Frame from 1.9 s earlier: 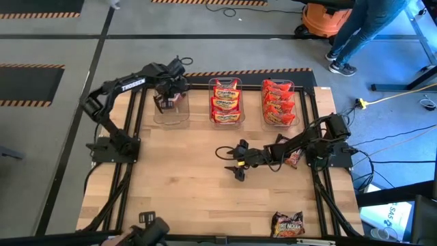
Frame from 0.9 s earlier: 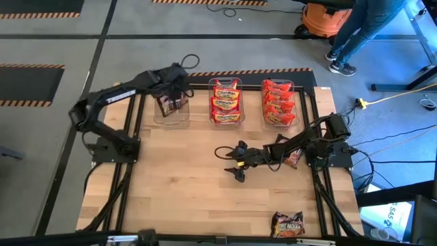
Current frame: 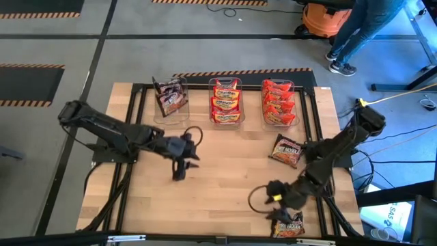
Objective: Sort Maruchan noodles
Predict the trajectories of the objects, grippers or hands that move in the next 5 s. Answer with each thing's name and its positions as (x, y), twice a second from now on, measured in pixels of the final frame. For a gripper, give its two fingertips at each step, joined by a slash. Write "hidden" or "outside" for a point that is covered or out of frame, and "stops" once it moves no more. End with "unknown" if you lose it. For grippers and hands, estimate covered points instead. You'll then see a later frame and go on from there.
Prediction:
black Fire Noodle packet: (287, 225) (287, 225) (268, 217) (254, 204) (243, 192) (243, 188) stops
robot's left gripper: (199, 159)/(199, 165) (199, 172)/(198, 178) (201, 171)/(200, 177) (212, 180)/(211, 186) (224, 199)/(223, 204) (232, 184)/(233, 189) (230, 176)/(231, 181) (227, 192)/(227, 198) (240, 176)/(240, 187) (245, 169)/(246, 178) (242, 176)/(243, 184)
robot's right gripper: (265, 217)/(264, 203) (289, 239)/(294, 229) (271, 228)/(276, 218) (244, 192)/(249, 180) (239, 180)/(245, 168) (241, 182)/(246, 169) (244, 182)/(249, 170) (246, 178)/(250, 166) (255, 200)/(258, 186) (246, 215)/(247, 200) (246, 214)/(248, 199)

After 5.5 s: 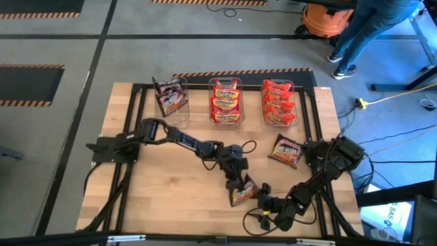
black Fire Noodle packet: (243, 191) (243, 193) (227, 176) (202, 145) (188, 127) (178, 112) (173, 107) stops
robot's left gripper: (243, 188)/(243, 191) (243, 192)/(242, 193) (229, 176)/(229, 176) (204, 147)/(204, 147) (180, 104)/(180, 104) (173, 105)/(173, 105) (176, 107)/(176, 108) (172, 97)/(173, 102) (169, 96)/(171, 100) (169, 92)/(172, 97) (190, 114)/(191, 119)
robot's right gripper: (246, 212)/(247, 197) (246, 212)/(247, 198) (243, 209)/(245, 194) (230, 187)/(234, 173) (225, 174)/(229, 161) (225, 173)/(229, 161) (225, 173)/(229, 161) (225, 174)/(229, 161) (225, 174)/(228, 161) (228, 173)/(231, 160) (269, 160)/(277, 149)

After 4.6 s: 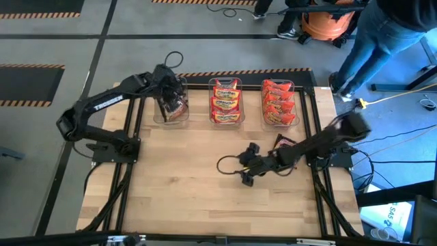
black Fire Noodle packet: (287, 151) (287, 151) (268, 157) (249, 163) (236, 167) (235, 166) (235, 166) (234, 169) (233, 171) stops
robot's left gripper: (172, 91)/(174, 96) (194, 120)/(195, 125) (199, 133)/(199, 138) (202, 143)/(202, 149) (216, 154)/(216, 160) (229, 151)/(230, 159) (232, 148)/(235, 155) (234, 156)/(235, 162) (231, 159)/(234, 163) (230, 167)/(234, 171) (233, 167)/(235, 170)
robot's right gripper: (233, 171)/(236, 158) (277, 158)/(286, 150) (272, 162)/(278, 154) (249, 172)/(252, 162) (236, 177)/(237, 167) (244, 181)/(246, 170) (242, 184)/(244, 173) (242, 182)/(245, 171) stops

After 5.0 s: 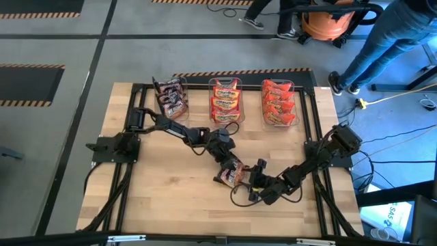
black Fire Noodle packet: (231, 174) (228, 171) (223, 156) (203, 140) (184, 125) (168, 113) (170, 116) stops
robot's left gripper: (233, 167)/(235, 170) (233, 169)/(233, 172) (227, 152)/(227, 157) (194, 115)/(195, 121) (173, 97)/(175, 102) (173, 107)/(173, 112) (175, 113)/(175, 118) (174, 108)/(174, 116) (174, 101)/(176, 111) (180, 111)/(182, 120) (185, 127)/(185, 129)
robot's right gripper: (239, 180)/(242, 170) (244, 182)/(247, 171) (250, 174)/(254, 163) (249, 169)/(253, 158) (248, 169)/(253, 158) (248, 169)/(252, 158) (248, 169)/(252, 159) (248, 169)/(252, 159) (247, 173)/(251, 162) (243, 167)/(247, 156) (244, 159)/(244, 156)

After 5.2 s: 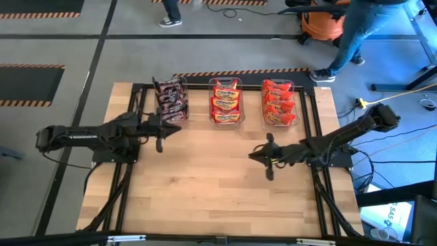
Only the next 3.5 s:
robot's left gripper: (182, 128)/(182, 128) (178, 128)/(178, 128) (177, 129)/(177, 129) (172, 129)/(172, 129) stops
robot's right gripper: (248, 157)/(248, 156) (261, 146)/(261, 146) (271, 137)/(271, 136) (275, 130)/(275, 129) stops

